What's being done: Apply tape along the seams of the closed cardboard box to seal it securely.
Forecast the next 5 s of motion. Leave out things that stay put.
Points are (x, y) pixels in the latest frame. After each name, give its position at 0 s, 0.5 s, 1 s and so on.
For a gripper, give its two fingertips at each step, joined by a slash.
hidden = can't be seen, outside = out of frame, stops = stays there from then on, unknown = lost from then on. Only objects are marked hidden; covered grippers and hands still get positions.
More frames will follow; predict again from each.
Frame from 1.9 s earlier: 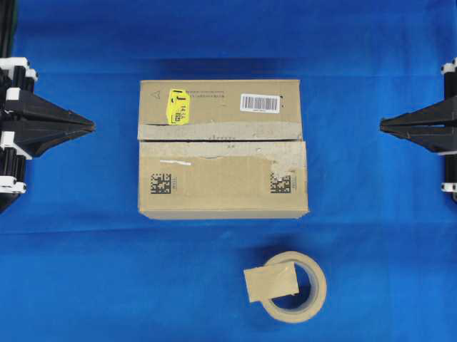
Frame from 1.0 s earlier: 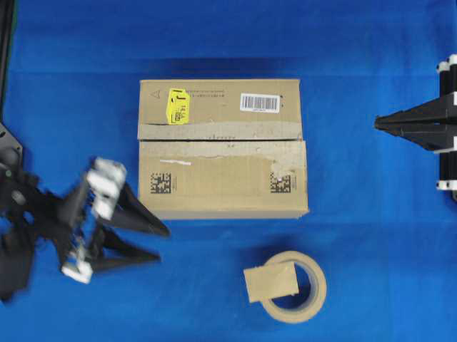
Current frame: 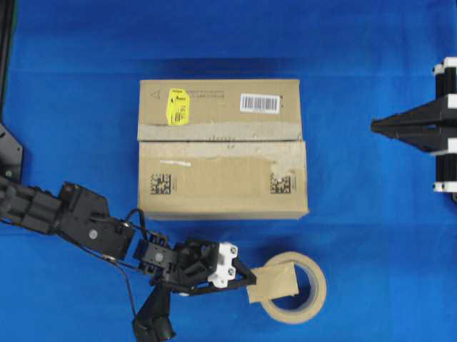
tan tape strip: (272, 281) (271, 278) (269, 275) (268, 271) (258, 226) (247, 182) (238, 138) (233, 138) (230, 139) stops
robot's left gripper: (263, 287)/(242, 292) (271, 290)/(251, 295) (261, 291)/(259, 292) (261, 281)/(259, 282) (248, 247)/(246, 247) (237, 175)/(235, 175) (237, 141)/(236, 141) (226, 142)/(224, 143) (220, 146)/(218, 147) (213, 150)/(210, 150) (214, 149)/(211, 149)
robot's right gripper: (378, 139)/(378, 123) (374, 140)/(374, 124) (372, 142)/(371, 126) (370, 142)/(370, 126) (369, 144)/(368, 128) (370, 143)/(369, 128) (369, 136)/(369, 120) (369, 132)/(369, 116) (359, 134)/(359, 119) (317, 133)/(317, 118) (257, 151)/(259, 106)

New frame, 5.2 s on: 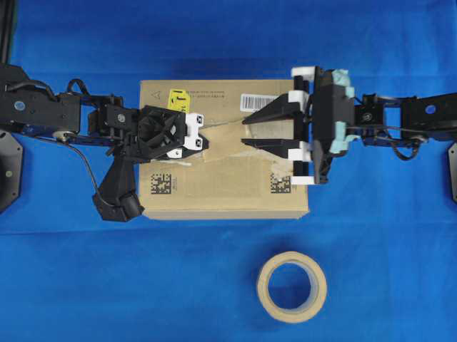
tan tape strip: (227, 140) (225, 140) (223, 139) (222, 139) (219, 138) (217, 138) stops
robot's left gripper: (213, 148)/(211, 148) (212, 144)/(210, 145) (210, 140)/(208, 141) (208, 140)/(206, 141) (216, 138)/(195, 145) (219, 136)/(191, 146) (217, 138)/(188, 147) (215, 130)/(188, 141) (201, 110)/(194, 128) (216, 126)/(216, 130) (218, 138)/(218, 141)
robot's right gripper: (250, 149)/(252, 111) (244, 149)/(247, 114) (245, 151)/(248, 116) (245, 150)/(248, 116) (245, 148)/(249, 114) (246, 148)/(249, 114) (249, 150)/(252, 116) (251, 150)/(254, 117) (251, 141)/(254, 104) (229, 111)/(231, 98) (210, 134)/(212, 122)

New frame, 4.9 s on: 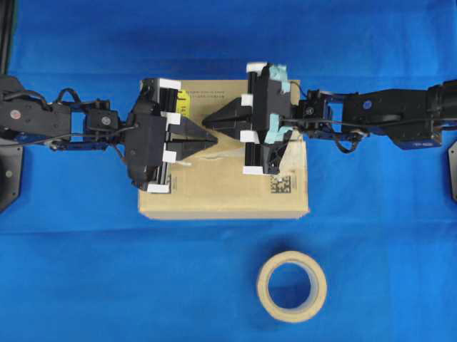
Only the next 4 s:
robot's left gripper: (222, 139)/(222, 142) (201, 132)/(201, 135) (189, 134)/(189, 137) (223, 133)/(223, 136) (222, 155)/(221, 158) (206, 165)/(206, 168) (191, 164)/(191, 167) (179, 155)/(179, 158) (111, 142)/(111, 145)
robot's right gripper: (210, 128)/(212, 115) (227, 138)/(229, 126) (250, 139)/(253, 127) (227, 127)/(229, 115) (212, 140)/(214, 128) (225, 151)/(228, 139) (247, 162)/(249, 150) (262, 159)/(264, 146) (339, 151)/(339, 137)

